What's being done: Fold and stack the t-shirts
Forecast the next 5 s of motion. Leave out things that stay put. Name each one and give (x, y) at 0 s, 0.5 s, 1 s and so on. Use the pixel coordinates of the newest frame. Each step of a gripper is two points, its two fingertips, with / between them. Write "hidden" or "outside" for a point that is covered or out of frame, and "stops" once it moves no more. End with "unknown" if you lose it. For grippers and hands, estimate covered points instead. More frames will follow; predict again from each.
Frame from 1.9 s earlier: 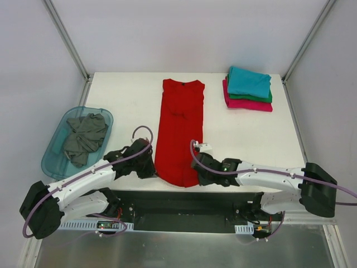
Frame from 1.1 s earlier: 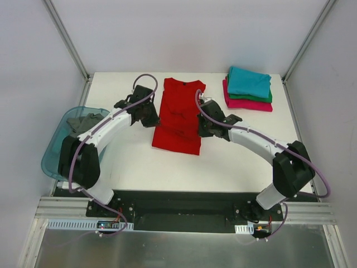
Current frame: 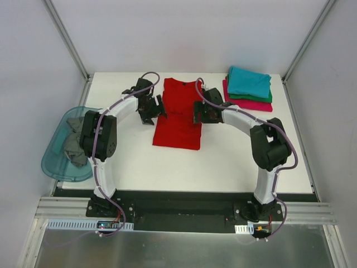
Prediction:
red t-shirt: (180, 114) (180, 114) (180, 114) (180, 114) (180, 114) (180, 114) (180, 117) (181, 127) (179, 153) (173, 160) (175, 157)
robot's left gripper: (155, 123)/(167, 117) (144, 144)/(160, 136) (142, 153)/(159, 145) (143, 151)/(159, 143) (151, 146)/(157, 142) (155, 144)/(155, 144) (155, 144)/(155, 143) (148, 154)/(148, 154) (134, 164)/(135, 164) (136, 150)/(136, 150) (154, 133)/(154, 132)
robot's right gripper: (194, 121)/(206, 121) (195, 138)/(211, 137) (176, 133)/(191, 131) (186, 114)/(202, 109) (193, 148)/(202, 134) (191, 157)/(196, 143) (192, 151)/(194, 145) (189, 160)/(189, 159) (175, 189)/(175, 189) (178, 179)/(178, 179) (194, 163)/(194, 163)

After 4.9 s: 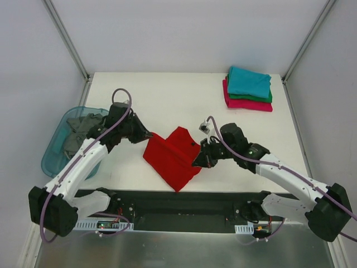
red t-shirt: (175, 158) (179, 154) (181, 153) (181, 153) (181, 153) (186, 155) (185, 158) (185, 159) (182, 159) (178, 158) (176, 149)
robot's left gripper: (151, 135)/(152, 134) (166, 124)/(167, 124) (175, 126)/(178, 125) (171, 122)/(187, 116) (182, 130)/(198, 126) (181, 131)/(197, 127) (165, 141)/(183, 137) (138, 152)/(157, 146) (134, 161)/(154, 156) (133, 160)/(153, 155) (129, 160)/(149, 154)
robot's right gripper: (192, 164)/(192, 164) (200, 156)/(200, 156) (206, 155)/(209, 155) (201, 151)/(216, 149) (188, 159)/(201, 156) (195, 152)/(209, 152) (208, 142)/(223, 139) (205, 153)/(220, 150) (198, 157)/(213, 153) (189, 156)/(197, 153) (192, 143)/(192, 143)

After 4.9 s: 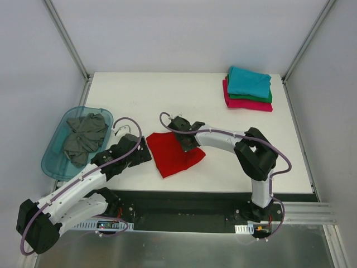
red t-shirt: (173, 153) (196, 120) (213, 90) (225, 73) (229, 64) (231, 61) (241, 64) (248, 71) (252, 79) stops
robot's left gripper: (130, 160)/(149, 154) (126, 158)/(145, 152) (124, 159)/(143, 153) (123, 158)/(142, 151) (123, 157)/(142, 151) (123, 157)/(142, 150) (123, 158)/(142, 152) (123, 158)/(142, 152) (123, 158)/(142, 152) (123, 157)/(142, 151) (126, 155)/(145, 148)
robot's right gripper: (189, 147)/(190, 147) (207, 112)/(207, 111) (219, 84)/(220, 83) (230, 65)/(231, 65) (233, 60)/(233, 60) (234, 55)/(235, 55) (247, 56)/(248, 56) (255, 68)/(256, 68) (254, 72)/(271, 69) (249, 75)/(268, 75) (245, 106)/(264, 110)

